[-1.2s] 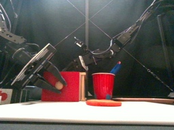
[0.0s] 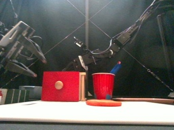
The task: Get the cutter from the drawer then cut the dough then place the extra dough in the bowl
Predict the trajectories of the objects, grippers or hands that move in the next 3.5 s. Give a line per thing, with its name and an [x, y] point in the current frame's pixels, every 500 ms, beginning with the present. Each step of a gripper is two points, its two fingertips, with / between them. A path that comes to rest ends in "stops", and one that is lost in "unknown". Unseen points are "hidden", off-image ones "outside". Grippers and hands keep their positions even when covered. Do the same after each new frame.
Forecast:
round metal cutter with handle: hidden hidden hidden hidden hidden hidden [65, 77] [65, 64]
robot's left gripper: [37, 80]/[49, 60] [49, 39]/[46, 24] [48, 34]/[46, 23] [48, 30]/[45, 19] [47, 30]/[44, 20] [47, 30]/[44, 20] [46, 34]/[44, 24] [46, 36]/[45, 26]
robot's right gripper: [62, 70]/[62, 70] [56, 59]/[56, 59] [59, 54]/[60, 54] [60, 61]/[63, 64] [61, 73]/[65, 73] [63, 78]/[65, 78] [62, 67]/[62, 67] [64, 47]/[65, 47]

